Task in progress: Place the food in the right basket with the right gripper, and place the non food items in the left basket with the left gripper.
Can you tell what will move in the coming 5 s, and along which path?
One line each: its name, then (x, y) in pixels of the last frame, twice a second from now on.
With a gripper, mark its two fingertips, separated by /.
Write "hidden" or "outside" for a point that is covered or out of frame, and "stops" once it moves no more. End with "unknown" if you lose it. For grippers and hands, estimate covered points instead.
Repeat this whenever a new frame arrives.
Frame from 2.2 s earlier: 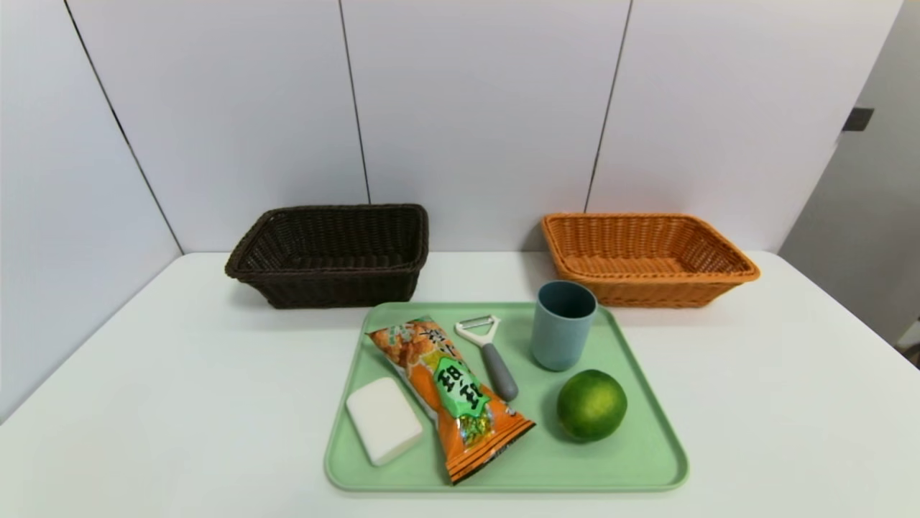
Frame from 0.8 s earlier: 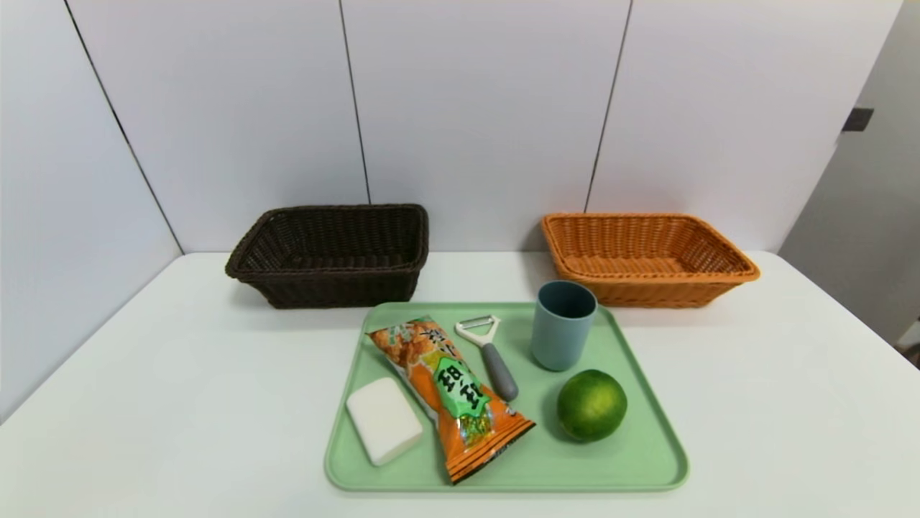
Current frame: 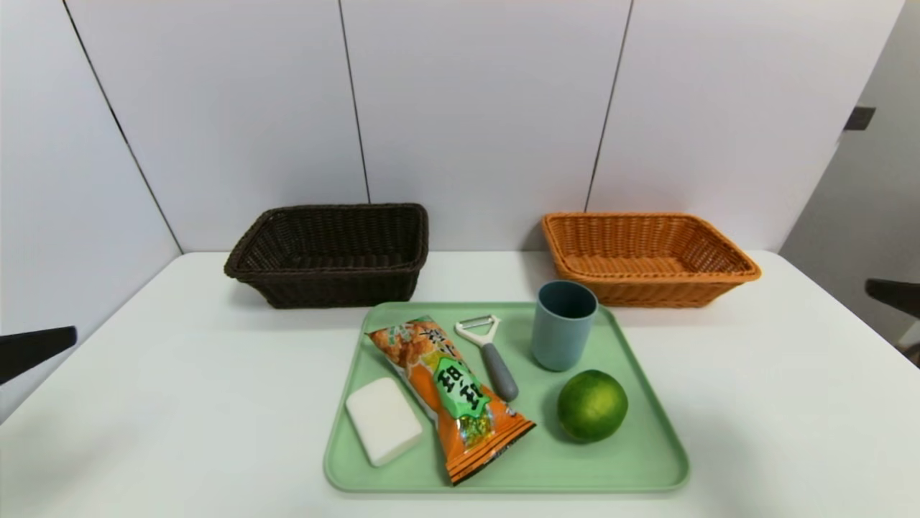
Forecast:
left gripper: (76, 340)/(75, 331) (179, 310)/(177, 303) (250, 322)/(248, 314) (328, 354)/(326, 345) (400, 376)/(392, 364) (434, 383)/(403, 366) (437, 391)/(371, 376) (430, 400)/(353, 394) (426, 405)/(347, 405) (424, 411)/(346, 415) (421, 416)/(346, 422)
right gripper: (865, 291)/(867, 282) (795, 296)/(797, 289) (751, 303)/(752, 296) (718, 308)/(719, 301) (705, 318)/(707, 312) (699, 327)/(701, 320) (697, 332)/(699, 324) (700, 336)/(701, 329) (701, 337)/(702, 330) (702, 341)/(704, 333) (703, 345)/(704, 338)

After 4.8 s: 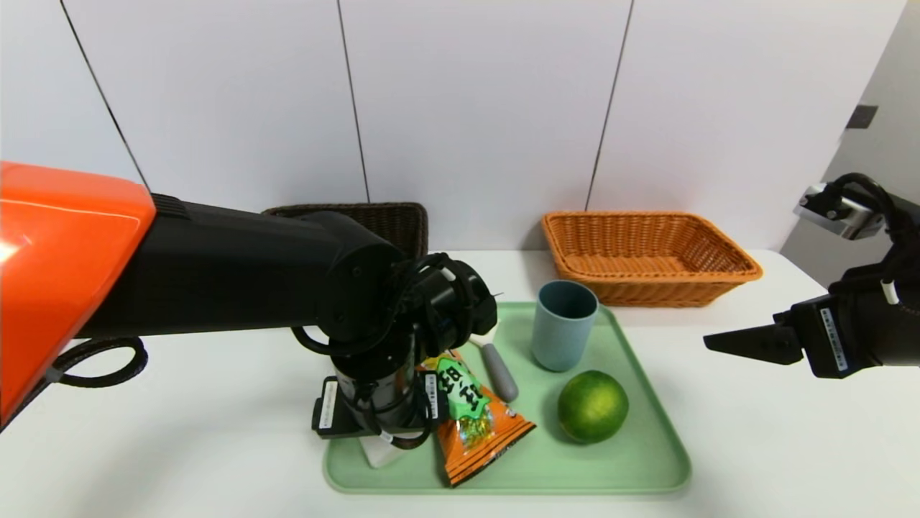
white soap bar: (384, 420) (382, 421) (381, 422) (377, 421) (355, 382) (309, 277) (286, 217) (283, 235) (296, 254) (303, 259) (303, 259)
left gripper: (423, 416)/(345, 422) (419, 416)/(347, 422) (415, 417)/(348, 422) (411, 414)/(347, 419) (390, 374)/(324, 378) (345, 273)/(278, 273) (315, 213)/(259, 214) (306, 232)/(261, 233) (318, 250)/(267, 251) (318, 237)/(260, 238) (299, 191)/(254, 190)

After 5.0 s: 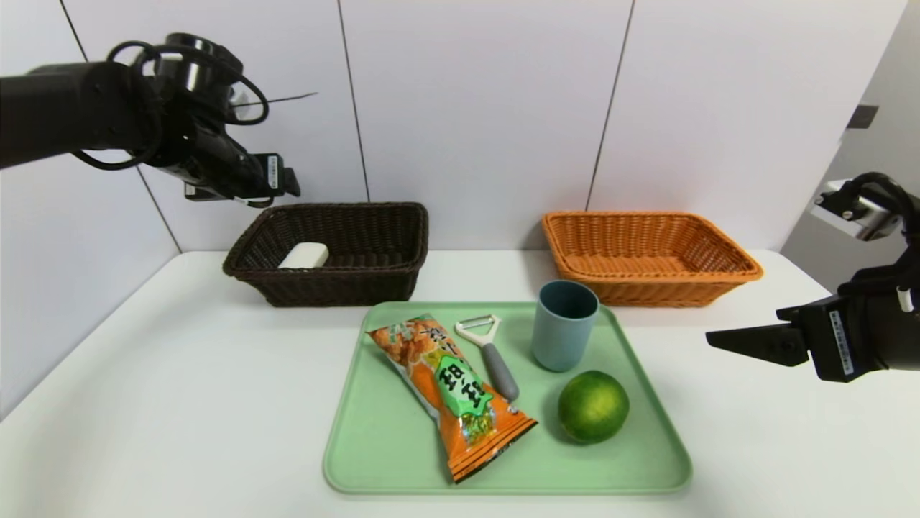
left gripper: (299, 191)/(254, 190) (271, 245)/(239, 230) (251, 287)/(226, 262) (243, 311)/(216, 284) (235, 334)/(205, 306) (232, 347)/(202, 318) (232, 352)/(203, 323) stops
right gripper: (706, 341)/(707, 334) (665, 278)/(667, 271) (606, 257)/(615, 246) (520, 298)/(546, 279) (433, 339)/(476, 312) (398, 365)/(453, 335) (399, 382)/(459, 352) (400, 398)/(466, 368) (400, 406)/(469, 376) (407, 406)/(465, 380) (421, 401)/(454, 383)

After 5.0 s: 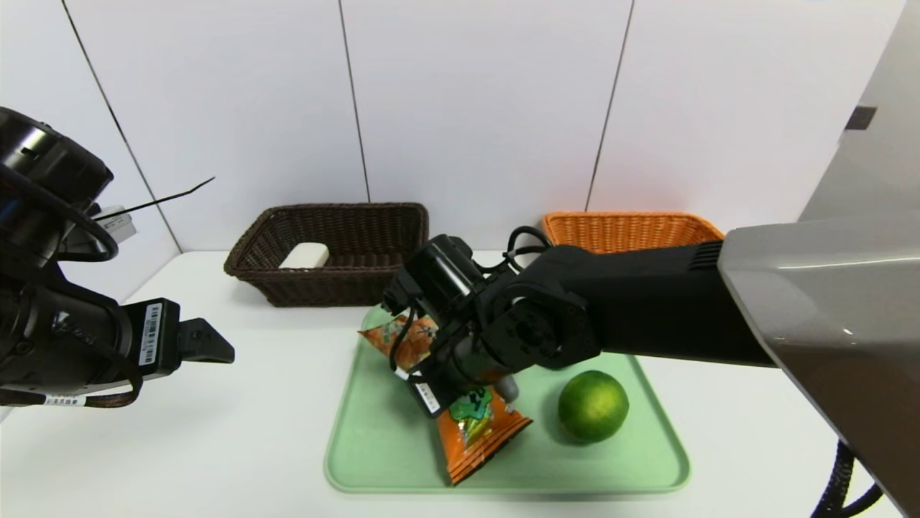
orange snack bag: (446, 394) (449, 331) (515, 197) (625, 177) (684, 174) (664, 196) (650, 215) (640, 229) (627, 239) (615, 242) (615, 242)
right gripper: (421, 401)/(454, 383) (421, 333)/(451, 318) (484, 197)/(512, 180) (594, 185)/(620, 168) (655, 186)/(679, 171) (644, 210)/(664, 194) (636, 232)/(654, 215) (630, 244)/(656, 223) (621, 249)/(663, 220) (634, 230)/(671, 208) (658, 209)/(690, 196)

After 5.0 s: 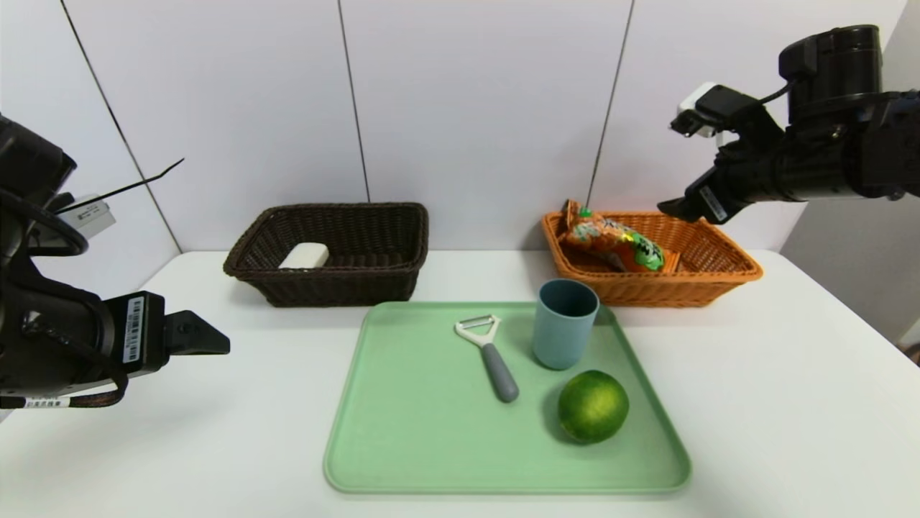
white peeler with gray handle: (490, 355) (490, 355) (490, 355) (490, 355) (490, 355) (490, 355) (489, 356) (487, 357) (475, 347) (448, 320) (421, 292)
left gripper: (230, 350)/(198, 321) (268, 308)/(237, 281) (374, 273)/(334, 250) (490, 294)/(421, 291) (527, 345)/(458, 346) (521, 359)/(459, 362) (514, 362)/(462, 365) (503, 365)/(472, 367) (485, 356)/(466, 357) (457, 327)/(438, 328) (430, 299)/(410, 299)
right gripper: (658, 209)/(690, 196) (683, 228)/(700, 217) (701, 262)/(706, 255) (708, 291)/(710, 284) (704, 294)/(705, 287) (695, 294)/(697, 287) (694, 301)/(696, 294) stops

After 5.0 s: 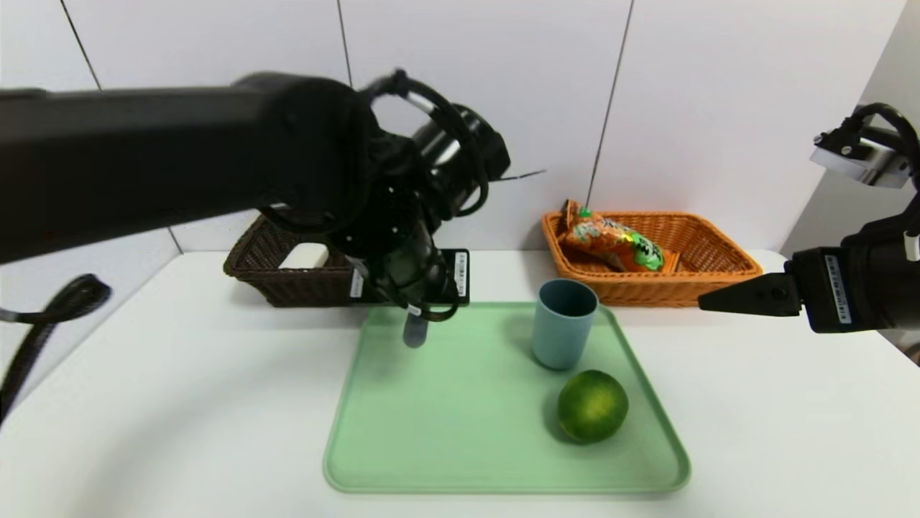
white peeler with gray handle: (421, 292) (369, 230) (337, 207) (340, 216) (347, 228) (353, 250) (356, 266) (356, 266) (356, 266) hidden hidden
left gripper: (430, 299)/(410, 299) (370, 243)/(353, 233) (334, 220)/(320, 209) (335, 227)/(323, 217) (343, 239)/(331, 230) (351, 257)/(330, 243) (358, 263)/(329, 244) (387, 235)/(353, 211) (458, 228)/(416, 195) (513, 281)/(467, 237) (549, 325)/(506, 270)
right gripper: (699, 305)/(700, 298) (700, 305)/(701, 298) (703, 313)/(704, 305) (709, 318)/(711, 311) (716, 323)/(718, 316) (717, 325)/(718, 318) (716, 327)/(717, 319) (717, 328)/(718, 320) (721, 329)/(723, 322) (730, 327)/(732, 320) (736, 329)/(737, 322)

